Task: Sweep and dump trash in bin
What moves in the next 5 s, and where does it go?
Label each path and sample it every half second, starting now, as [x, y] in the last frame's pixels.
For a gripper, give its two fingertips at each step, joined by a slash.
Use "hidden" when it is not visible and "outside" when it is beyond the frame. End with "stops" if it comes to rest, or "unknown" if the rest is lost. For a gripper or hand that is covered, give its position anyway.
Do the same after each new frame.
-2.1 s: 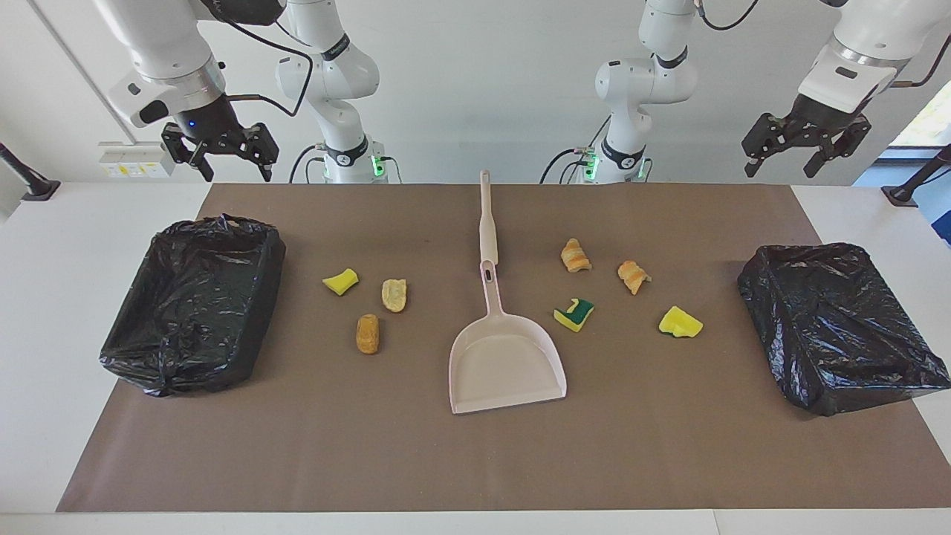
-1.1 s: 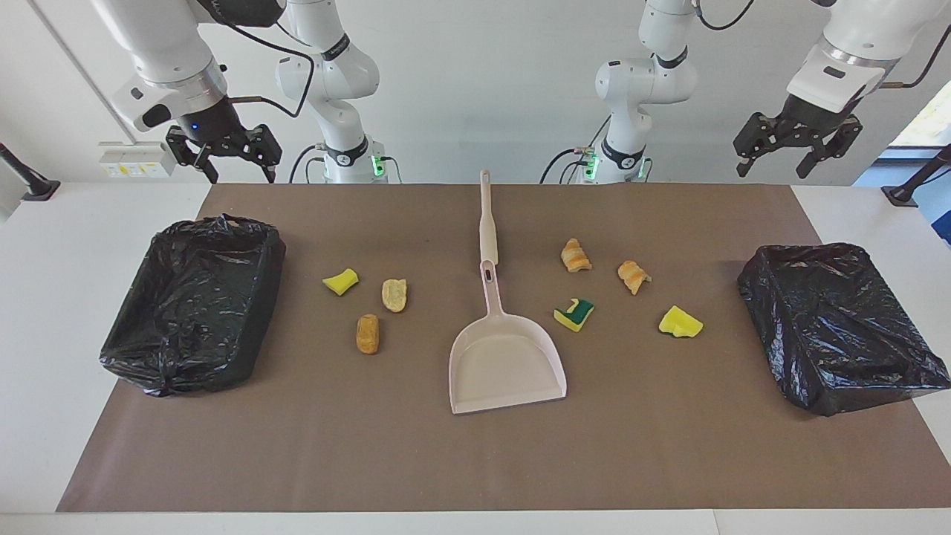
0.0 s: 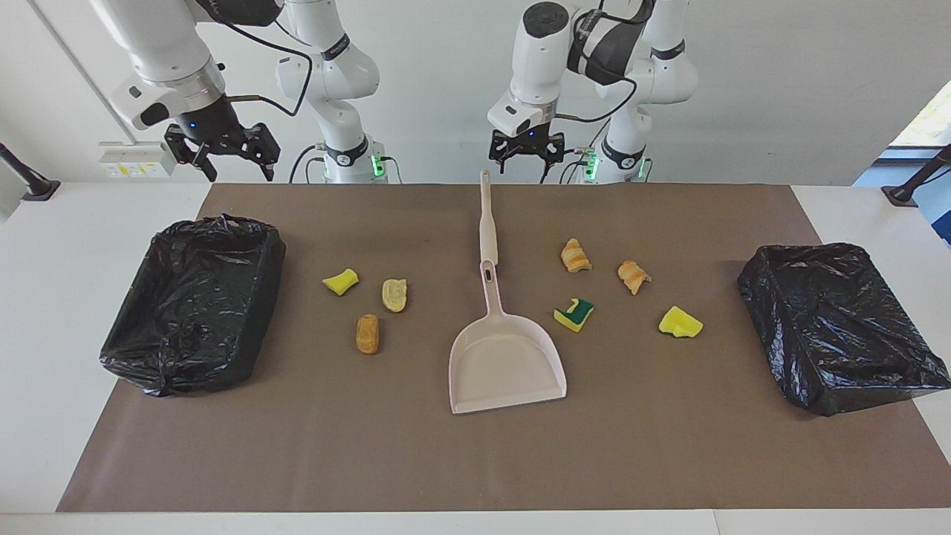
beige hand brush with dark bristles: [487, 224] [487, 224] [487, 224] [490, 225] [511, 239] [567, 295] [573, 322] [576, 283] [603, 273] [647, 296] [725, 317]
green and yellow sponge: [574, 314] [574, 314] [574, 314] [574, 314] [574, 314] [574, 314] [575, 314] [593, 286] [603, 271] stops
robot's left gripper: [499, 172]/[539, 174] [469, 191]/[504, 192] [473, 196]/[494, 197] [484, 193]/[493, 193] [520, 199]/[530, 197] [545, 260]/[554, 257] [539, 294]/[547, 291] [546, 246]/[555, 242] [563, 212]/[573, 208] [627, 250]/[638, 249] [721, 276]/[733, 277]
robot's right gripper: [216, 178]/[268, 178] [219, 176]/[270, 176] [219, 177]/[271, 176] [219, 177]/[271, 176] [227, 183]/[279, 182] [321, 245]/[368, 238] [387, 267]/[431, 258] [387, 268]/[431, 258] [410, 263]/[452, 254] [449, 278]/[490, 271] [477, 284]/[516, 276]

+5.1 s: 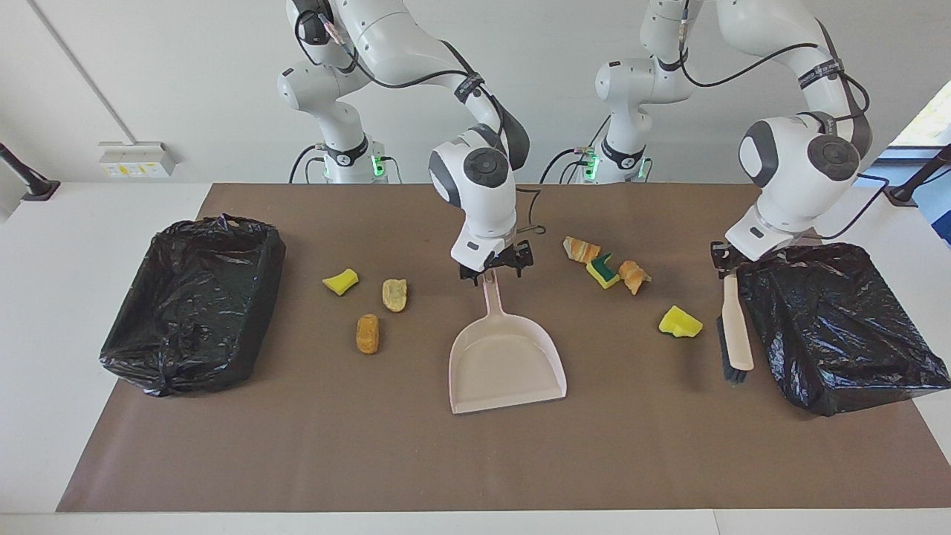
beige dustpan: [505, 355] [505, 355] [497, 364] [490, 344] [484, 297] [480, 275] [477, 265] stops
beige hand brush with dark bristles: [734, 320] [708, 307] [657, 282] [627, 275] [647, 256] [638, 247] [613, 245] [564, 241] [514, 234] [520, 223] [565, 215]
green and yellow sponge: [603, 270] [603, 270] [603, 271] [582, 272] [578, 272] [578, 272] [577, 272] [522, 257] [465, 248] [464, 266] [464, 266]
yellow sponge piece: [681, 322] [677, 321] [635, 316] [609, 314] stops
striped croissant piece: [581, 250] [581, 250] [581, 250] [575, 247] [572, 245] [572, 245] [572, 245] [554, 239] [535, 232] stops
golden croissant piece: [633, 276] [633, 276] [630, 276] [601, 273] [597, 273] [597, 273] [595, 273] [542, 271] [485, 267] [480, 264] [476, 257]
robot's left gripper: [728, 276]/[741, 278] [710, 263]/[721, 266] [654, 237]/[665, 239] [612, 231]/[623, 230] [631, 205]/[642, 203] [615, 204]/[623, 201] [570, 212]/[579, 209] [532, 206]/[541, 204] [494, 194]/[503, 194] [519, 180]/[529, 179] [541, 180]/[548, 175]
robot's right gripper: [478, 283]/[516, 275] [483, 286]/[500, 283] [471, 293]/[485, 290] [437, 266]/[450, 259] [413, 250]/[420, 240] [409, 257]/[410, 245] [410, 261]/[411, 249] [410, 263]/[411, 252] [409, 264]/[410, 252] stops

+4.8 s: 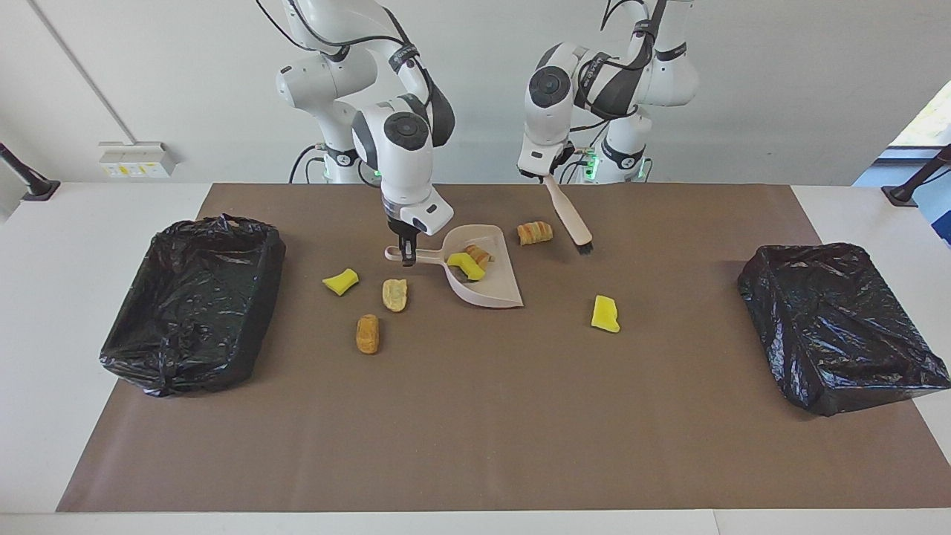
beige hand brush with dark bristles: [568, 213] [558, 220] [526, 236] [518, 245] [563, 263] [634, 309] [614, 304] [535, 270] [515, 260] [510, 259] [531, 258]
green and yellow sponge: [465, 266] [463, 266] [454, 266] [453, 267] [455, 269] [461, 275] [465, 274] [467, 275] [469, 280] stops
yellow sponge piece: [605, 314] [605, 314] [605, 314] [605, 314] [605, 314] [603, 312] [594, 304] [519, 273] [508, 272] [519, 281] [522, 284]
striped croissant piece: [535, 232] [535, 232] [498, 241] [486, 244] [490, 247] [506, 260] [510, 259] [504, 256] [493, 255] stops
golden croissant piece: [477, 257] [473, 257] [467, 259] [465, 260] [468, 262] [478, 270] [481, 269] [481, 270] [478, 272] [472, 275] [470, 276]
robot's left gripper: [541, 177]/[549, 173] [530, 193]/[537, 188] [488, 209]/[496, 204] [496, 206]/[505, 203] [581, 239]/[592, 237] [639, 272]/[651, 275] [603, 257]/[613, 260] [526, 226]/[536, 228] [504, 215]/[515, 215] [497, 216]/[508, 216] [513, 211]/[524, 211]

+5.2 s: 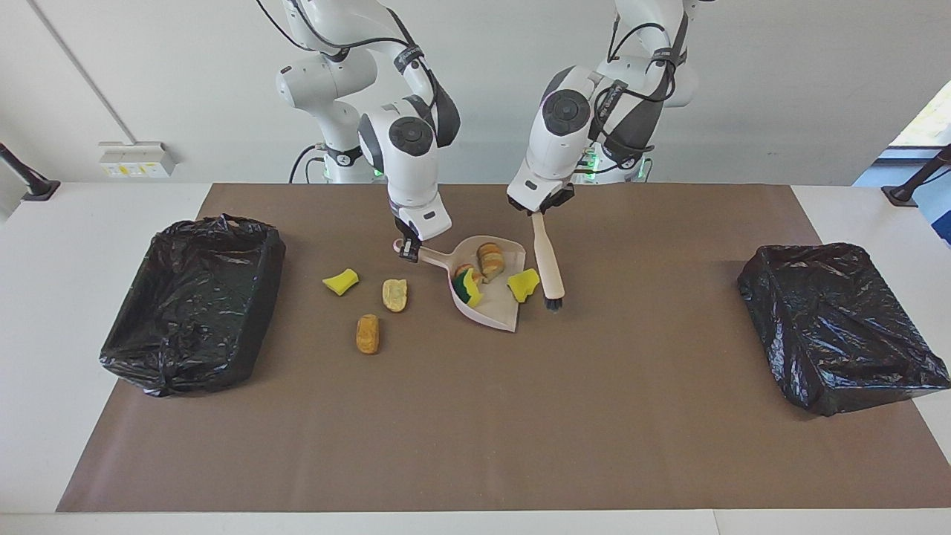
beige dustpan: [480, 279] [480, 279] [480, 279] [476, 283] [469, 289] [406, 297] [287, 269] [232, 267] [156, 269] [154, 275] [157, 278]
beige hand brush with dark bristles: [545, 257] [539, 252] [520, 251] [525, 236] [527, 202] [508, 191] [500, 195] stops
green and yellow sponge: [467, 287] [467, 287] [467, 287] [461, 290] [450, 298] [385, 307] [262, 280] [204, 277] [127, 277] [144, 285] [187, 293]
yellow sponge piece: [522, 284] [511, 287] [496, 291] [490, 296] [481, 304] [419, 313] [297, 286] [243, 283] [171, 284] [188, 298] [224, 320]
striped croissant piece: [490, 259] [490, 259] [490, 259] [488, 261] [482, 267] [427, 273] [316, 243] [261, 243] [186, 247] [203, 258] [247, 278]
golden croissant piece: [470, 276] [470, 276] [470, 276] [466, 280] [458, 286] [399, 294] [281, 267] [224, 265] [149, 266] [171, 276] [224, 291]
robot's left gripper: [531, 213]/[541, 212] [531, 215]/[541, 214] [503, 216]/[513, 216] [527, 196]/[538, 195] [520, 163]/[530, 162] [497, 155]/[506, 154] [489, 163]/[498, 162] [484, 170]/[503, 170] [493, 181]/[529, 183] [590, 198]/[634, 202] [680, 181]/[733, 187]
robot's right gripper: [413, 261]/[417, 250] [413, 261]/[417, 250] [413, 261]/[417, 250] [413, 261]/[416, 250] [398, 270]/[403, 258] [319, 277]/[326, 264] [200, 247]/[209, 234] [86, 231]/[97, 219] [46, 239]/[57, 226] [64, 248]/[74, 235] [43, 233]/[53, 219]

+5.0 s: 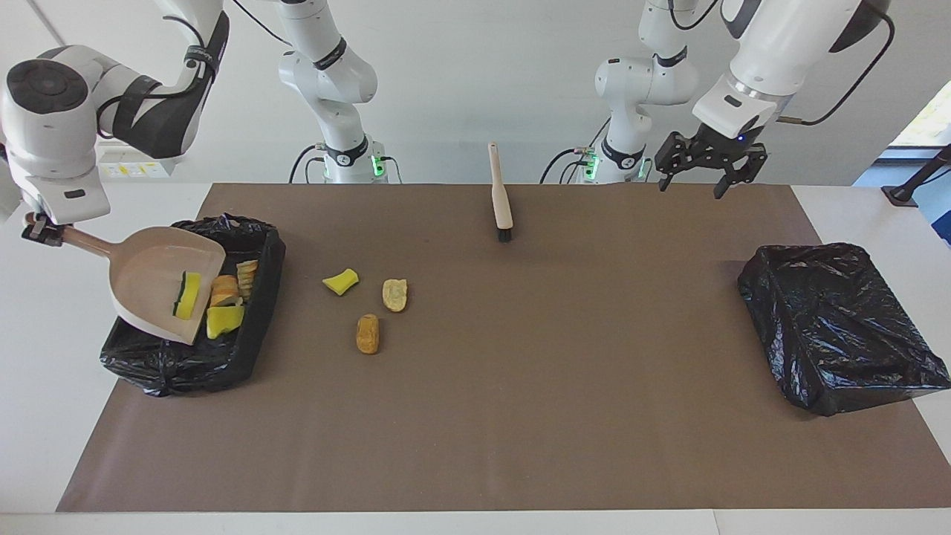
beige dustpan: [157, 278] [153, 267] [144, 266] [141, 271] [156, 259] [174, 243] [265, 263] [376, 297] [434, 325] [505, 340] [511, 348]
green and yellow sponge: [187, 293] [184, 283] [175, 284] [179, 291] [178, 300] [174, 310] stops
robot's left gripper: [678, 181]/[731, 188] [703, 176]/[758, 182] stops
robot's right gripper: [44, 235]/[54, 220] [44, 219]/[54, 205] [40, 224]/[49, 210] [48, 228]/[56, 214] [55, 218]/[64, 203] [71, 177]/[85, 164] [195, 184]/[213, 176] [345, 223]/[361, 218] [441, 262]/[457, 258] [491, 272]/[506, 270] [495, 279]/[510, 277]

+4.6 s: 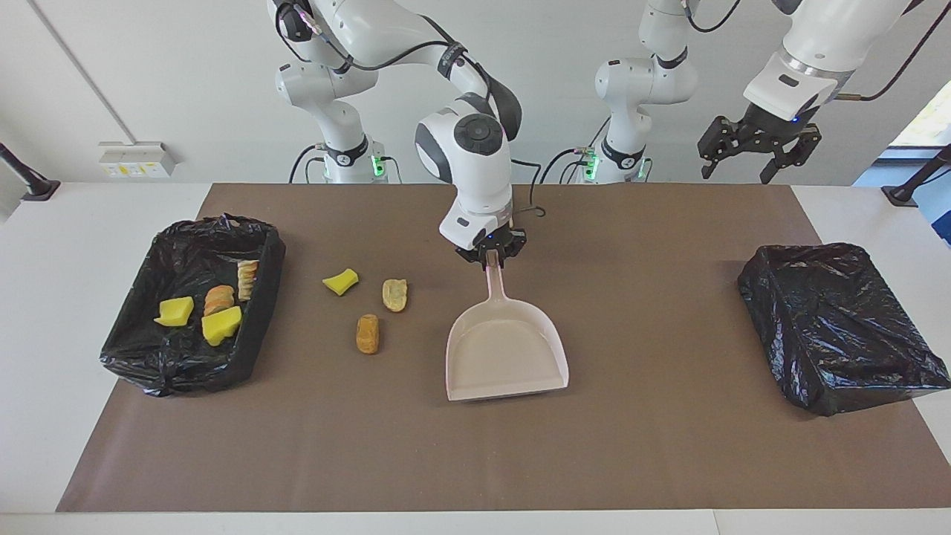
beige dustpan: [505, 340] [513, 351] [511, 354] [511, 354] [511, 354] [511, 354] [511, 354] [513, 354] [515, 354] [517, 336] [511, 314]
beige hand brush with dark bristles: [501, 198] hidden hidden hidden [501, 198] [501, 198] [501, 198] hidden hidden hidden [461, 195]
robot's left gripper: [710, 175]/[764, 179] [710, 175]/[764, 179] [706, 174]/[760, 178] [702, 174]/[757, 179] [609, 216]/[660, 219] [528, 259]/[572, 259] [495, 292]/[536, 287] [484, 305]/[521, 299] [498, 307]/[512, 305] [537, 283]/[551, 286] [545, 273]/[554, 282]
robot's right gripper: [494, 276]/[508, 274] [496, 279]/[510, 278] [487, 281]/[516, 278] [473, 252]/[515, 248] [462, 181]/[501, 177] [464, 149]/[498, 143] [476, 158]/[508, 153] [479, 164]/[509, 160] [489, 165]/[499, 164] [489, 164]/[498, 164] [454, 154]/[464, 155]

